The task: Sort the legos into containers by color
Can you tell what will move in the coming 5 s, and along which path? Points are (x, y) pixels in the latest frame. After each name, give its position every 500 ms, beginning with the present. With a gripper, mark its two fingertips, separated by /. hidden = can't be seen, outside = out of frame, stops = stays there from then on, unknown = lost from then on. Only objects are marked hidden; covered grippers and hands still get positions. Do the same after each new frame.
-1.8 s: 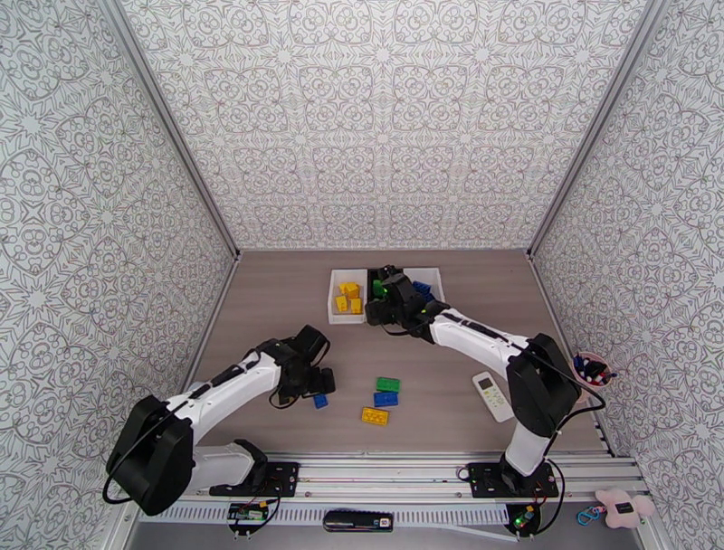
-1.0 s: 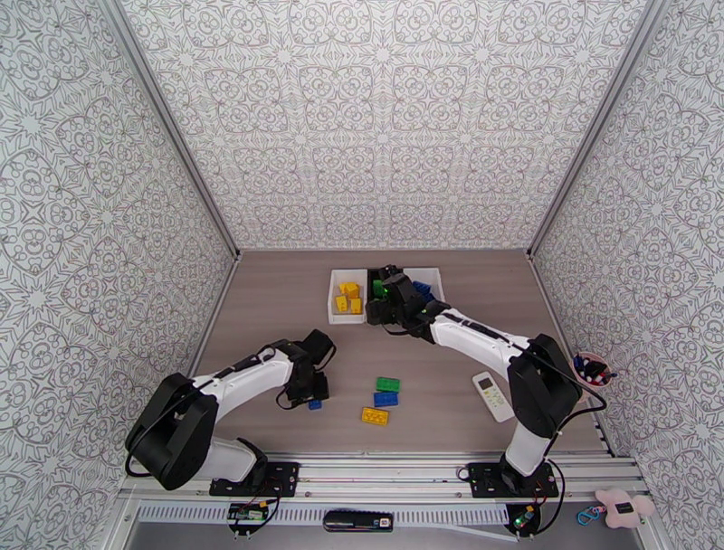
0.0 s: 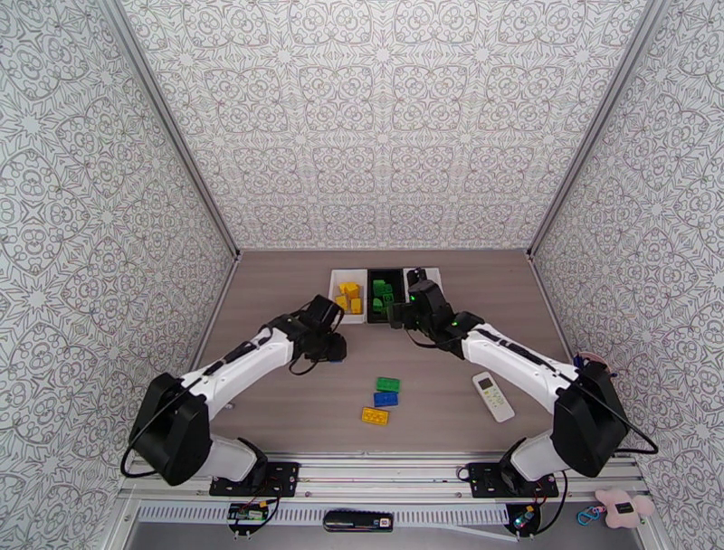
small blue lego brick: (336, 358) hidden hidden hidden (417, 294) (417, 294) (417, 294) (417, 294) (417, 294) (417, 294) hidden
green lego brick: (388, 385) (388, 385) (388, 385) (388, 385) (388, 385) (391, 383) (395, 381) (400, 378) (402, 378) (403, 375) hidden
left gripper: (343, 354)/(329, 355) (390, 301)/(380, 300) (400, 283)/(388, 280) (384, 288)/(366, 284) (368, 293)/(345, 289) (359, 311)/(334, 303) (354, 336)/(329, 322) (349, 361)/(325, 342) (348, 380)/(324, 356) (349, 386)/(326, 361) (355, 393)/(335, 366)
right gripper: (393, 312)/(422, 307) (414, 325)/(446, 321) (416, 336)/(449, 332) (406, 346)/(437, 339) (396, 355)/(426, 347) (391, 362)/(419, 352) (389, 367)/(416, 357) (387, 372)/(413, 361) (391, 381)/(409, 369) (397, 380)/(407, 369) (397, 347)/(408, 339)

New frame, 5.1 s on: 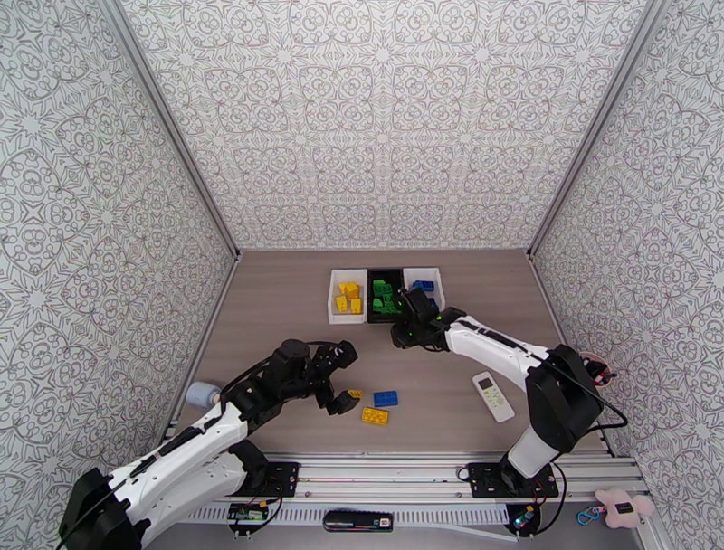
yellow lego brick: (374, 416) (374, 416) (374, 416) (374, 416) (374, 416) (374, 416) (376, 416) (375, 413) (366, 371) (357, 329) (357, 319)
left gripper: (356, 395)/(337, 368) (358, 398)/(341, 370) (357, 409)/(347, 373) (356, 423)/(353, 377) (357, 426)/(369, 386) (362, 428)/(381, 395) (369, 421)/(380, 406) (369, 418)/(375, 406) (364, 377)/(361, 365) (359, 334)/(348, 325) (359, 319)/(347, 312)
right gripper: (397, 338)/(408, 332) (380, 300)/(392, 297) (381, 294)/(400, 291) (386, 297)/(413, 293) (392, 303)/(422, 299) (394, 304)/(423, 300) (395, 304)/(424, 300) (398, 303)/(427, 298) (401, 304)/(431, 299) (399, 308)/(430, 303) (394, 312)/(424, 306)

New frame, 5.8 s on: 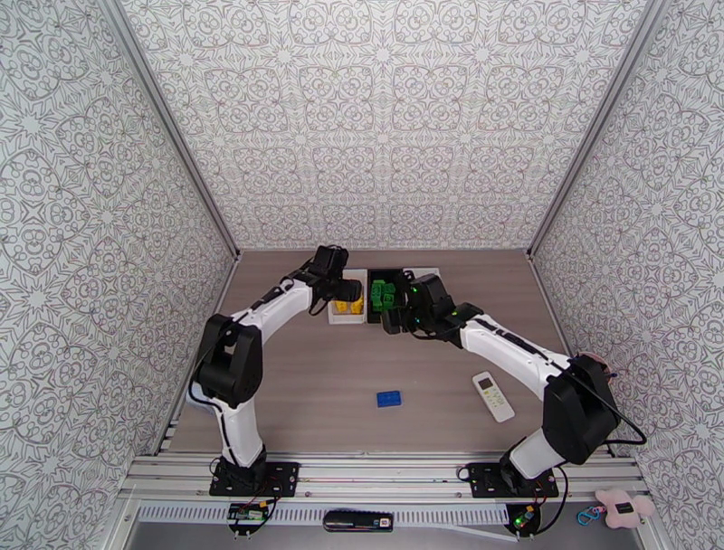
long blue lego brick: (389, 398) (389, 398) (389, 398) (389, 398) hidden (396, 338) (408, 317) (420, 298) stops
left gripper: (360, 294)/(346, 291) (345, 302)/(325, 297) (330, 310)/(305, 303) (330, 313)/(303, 306) (332, 317)/(304, 309) (344, 328)/(316, 316) (362, 337)/(335, 319) (377, 342)/(351, 321) (378, 338)/(351, 318) (358, 336)/(327, 318) (318, 331)/(279, 320)
right gripper: (386, 320)/(415, 312) (386, 364)/(400, 344) (387, 407)/(386, 375) (389, 407)/(386, 389) (389, 399)/(387, 385) (393, 357)/(400, 346) (404, 323)/(416, 316) (415, 298)/(430, 296) (415, 292)/(441, 291) (430, 303)/(466, 303) (453, 322)/(495, 322)

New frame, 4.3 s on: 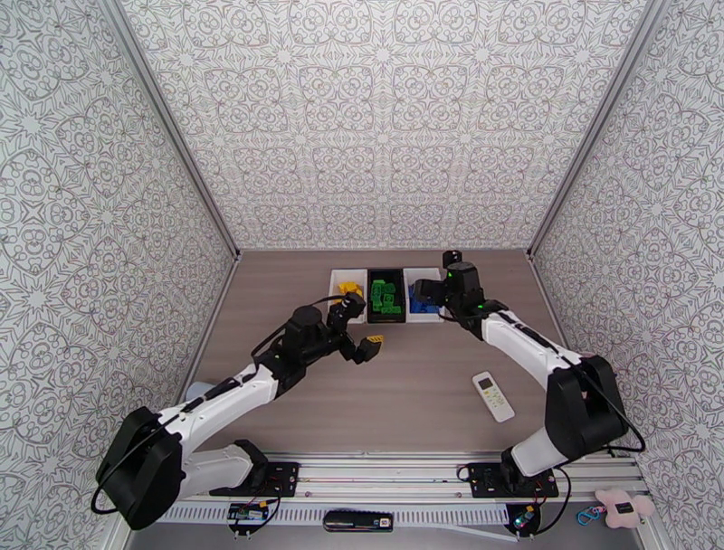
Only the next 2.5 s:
left gripper: (377, 338)/(350, 318) (330, 332)/(294, 318) (300, 330)/(257, 323) (292, 325)/(248, 321) (290, 320)/(246, 319) (287, 315)/(243, 316)
right gripper: (417, 290)/(451, 289) (448, 324)/(488, 324) (461, 319)/(507, 319) (466, 317)/(513, 317) (469, 315)/(515, 316) (472, 314)/(517, 315)

